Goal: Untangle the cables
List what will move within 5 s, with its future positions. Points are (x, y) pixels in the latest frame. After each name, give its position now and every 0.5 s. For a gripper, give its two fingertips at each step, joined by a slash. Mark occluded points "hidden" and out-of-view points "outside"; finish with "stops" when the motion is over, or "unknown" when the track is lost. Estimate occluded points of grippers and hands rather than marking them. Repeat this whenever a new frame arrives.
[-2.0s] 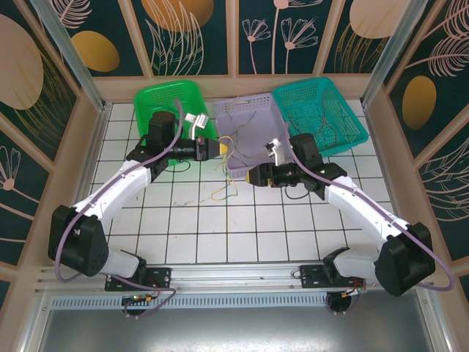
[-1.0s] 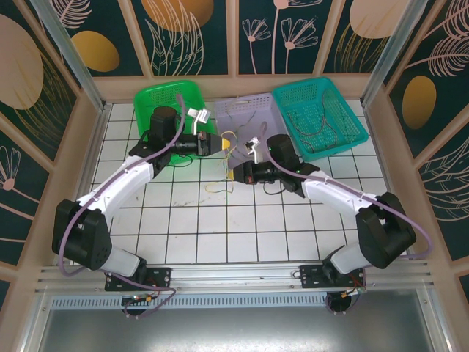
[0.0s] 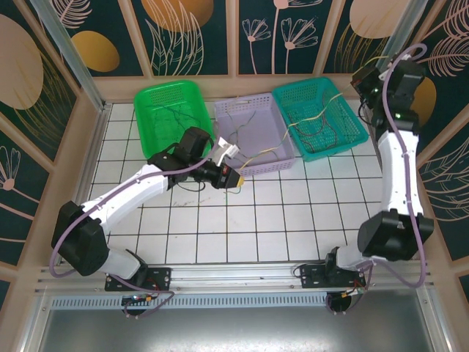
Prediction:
yellow cable: (302, 121) (304, 116) (290, 105) (265, 114) (254, 123) (249, 133) stops
green cable: (239, 153) (241, 150) (244, 144) stops
robot's left gripper: (242, 181)/(242, 181) (254, 199)/(254, 199) (255, 174)/(255, 174) (257, 145)/(258, 146) (251, 136)/(264, 142) (237, 119)/(251, 120) (231, 125)/(244, 125) (222, 127)/(237, 126) (220, 130)/(235, 128) (221, 130)/(234, 128) (215, 120)/(226, 115)
robot's right gripper: (358, 73)/(358, 73) (351, 65)/(351, 65) (323, 45)/(323, 45) (295, 53)/(295, 53) (272, 82)/(272, 82) (265, 106)/(265, 106) (255, 130)/(255, 130) (254, 121)/(264, 132) (253, 112)/(266, 126) (254, 105)/(267, 121) (250, 118)/(262, 130)

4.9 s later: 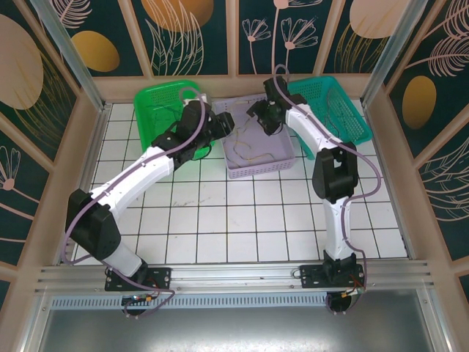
yellow cable: (247, 135) (250, 133) (259, 125) (259, 125) (259, 125) (257, 125) (247, 135) (244, 140) stops
robot's left gripper: (217, 124)/(229, 119) (218, 121)/(228, 116) (214, 123)/(224, 118) (212, 129)/(222, 127) (214, 131)/(224, 129) (214, 131)/(224, 130) (213, 132)/(223, 131) (209, 134)/(219, 133) stops
robot's right gripper: (252, 116)/(263, 128) (264, 100)/(275, 112) (308, 91)/(318, 100) (294, 93)/(300, 100) (293, 94)/(298, 99) (294, 94)/(294, 95) (271, 103)/(271, 103) (259, 112)/(259, 112) (255, 124)/(255, 124) (256, 125)/(263, 127) (252, 117)/(266, 122)

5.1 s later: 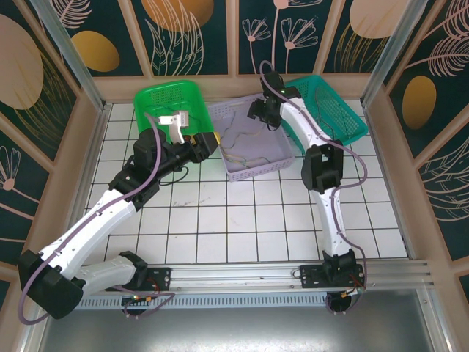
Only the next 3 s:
robot's left gripper: (208, 136)/(217, 135) (207, 137)/(217, 136) (182, 159)/(203, 152) (127, 188)/(154, 178) (122, 177)/(148, 169) (126, 164)/(153, 160) (122, 172)/(148, 166)
robot's right gripper: (253, 116)/(268, 122) (255, 124)/(271, 129) (286, 132)/(312, 139) (340, 170)/(365, 184) (334, 160)/(357, 172) (323, 159)/(347, 166) (323, 157)/(347, 164)

